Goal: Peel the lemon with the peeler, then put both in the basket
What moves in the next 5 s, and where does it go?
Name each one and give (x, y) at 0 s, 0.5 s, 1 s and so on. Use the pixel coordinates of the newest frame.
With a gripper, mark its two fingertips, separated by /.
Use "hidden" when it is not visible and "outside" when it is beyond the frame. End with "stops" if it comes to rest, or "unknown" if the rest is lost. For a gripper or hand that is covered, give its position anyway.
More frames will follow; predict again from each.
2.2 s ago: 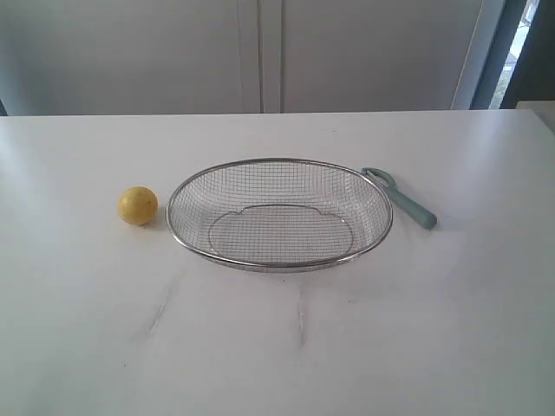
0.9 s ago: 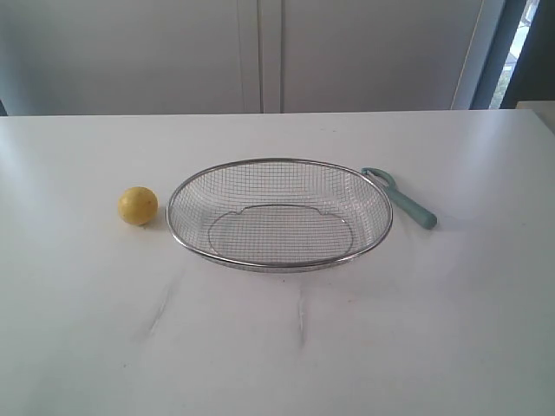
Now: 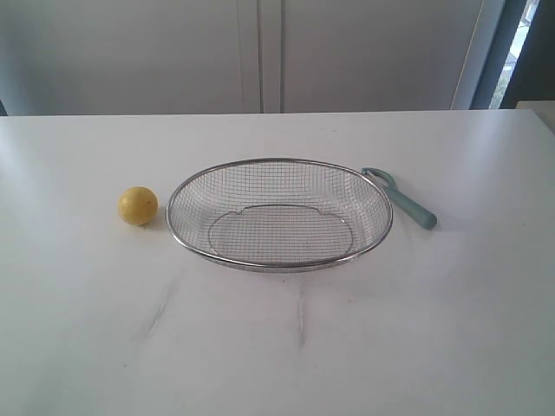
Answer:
robot's right gripper: outside outside outside outside (521, 130)/(521, 130) (487, 129)/(487, 129) (413, 167)/(413, 167) (392, 182)/(417, 163) (397, 196)/(423, 180) (395, 214)/(421, 198) (401, 215)/(415, 207)

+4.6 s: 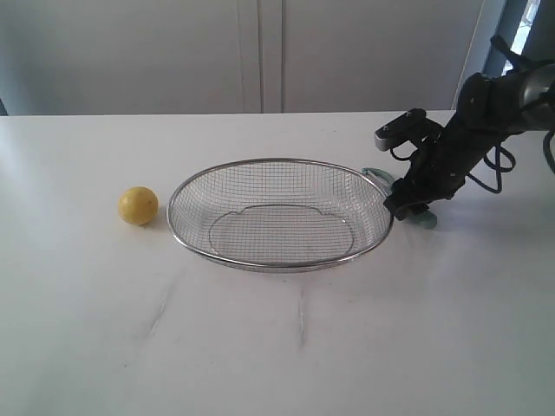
teal peeler: (401, 198) (401, 199) (414, 146) (431, 150) (425, 166) stops
robot's right gripper: (395, 216)/(421, 200) (401, 216)/(414, 208) (413, 162)/(428, 155) (429, 165)/(448, 160) (424, 186)/(442, 181) stops

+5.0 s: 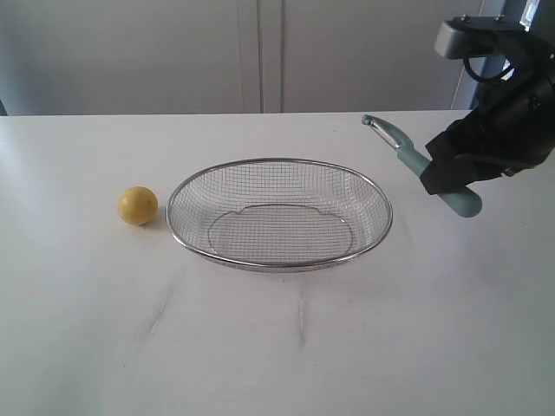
yellow lemon: (138, 205) (138, 205) (138, 205) (138, 205) (138, 205) (138, 205) (138, 206) (138, 206) (136, 205) (110, 182) (94, 155)
robot's left gripper: outside outside outside outside (88, 200)/(91, 200) (90, 184)/(140, 198) (102, 183)/(158, 208) (119, 194)/(171, 224) (128, 200)/(163, 220) (96, 173)/(133, 197) (91, 142)/(126, 182)

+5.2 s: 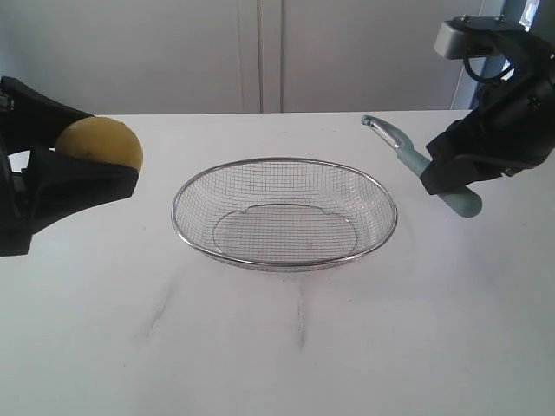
yellow lemon: (99, 151) (129, 158) (128, 153) (121, 136) (139, 147) (164, 166) (181, 182) (191, 188) (193, 192) stops
teal peeler: (425, 166) (425, 166) (424, 162) (401, 160) (317, 218) (262, 254) (252, 255) (254, 253) (259, 246) (299, 174) (335, 153)
robot's left gripper: (102, 133)/(134, 179) (135, 138)/(163, 190) (134, 135)/(163, 185) (121, 112)/(157, 158) (138, 137)/(174, 173) (164, 150)/(195, 188) (182, 174)/(212, 203) (191, 185)/(220, 214) stops
robot's right gripper: (423, 186)/(442, 181) (423, 186)/(442, 181) (423, 186)/(442, 181) (400, 168)/(419, 166) (297, 245)/(313, 247) (254, 270)/(270, 271) (247, 268)/(264, 270) (247, 268)/(263, 270) (255, 260)/(271, 263) (294, 190)/(309, 196) (331, 170)/(348, 172)

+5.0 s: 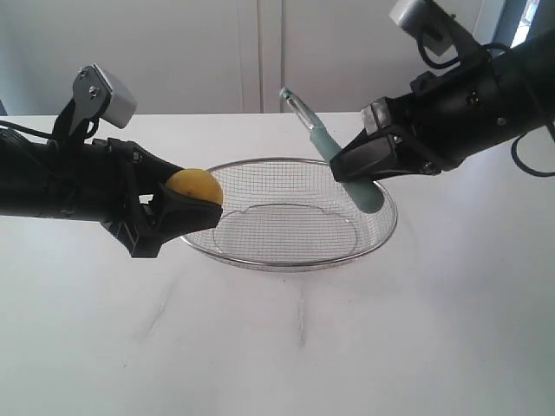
teal peeler: (335, 153) (322, 197) (283, 246) (258, 263) (275, 228) (314, 161) (336, 163) (317, 204) (267, 246) (255, 259) (268, 228)
robot's right gripper: (331, 170)/(348, 172) (327, 210)/(344, 214) (280, 262)/(297, 263) (251, 275)/(267, 277) (263, 255)/(279, 258) (309, 174)/(325, 179) (347, 168)/(365, 169) (313, 220)/(328, 227) (258, 269)/(275, 273) (249, 279)/(265, 283) (252, 272)/(268, 276)

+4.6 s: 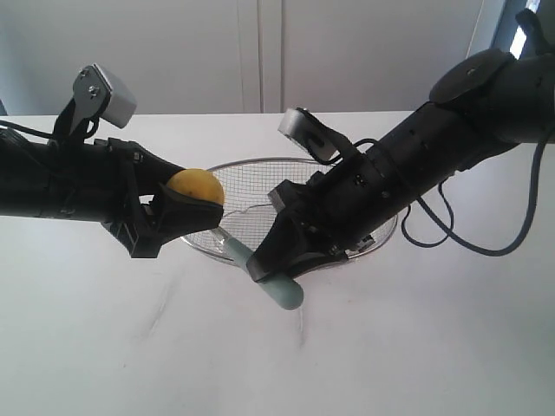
teal peeler: (252, 262) (272, 219) (291, 176) (310, 133) (306, 193) (286, 241) (269, 254) (263, 251) (272, 226) (277, 207) (278, 199)
robot's right gripper: (247, 275)/(264, 279) (258, 264)/(273, 269) (292, 195)/(306, 203) (310, 149)/(324, 156) (338, 181)/(355, 184) (266, 271)/(284, 273) (253, 276)/(271, 278) (253, 270)/(270, 271) (267, 235)/(285, 236) (279, 208)/(297, 207) (283, 197)/(302, 197)

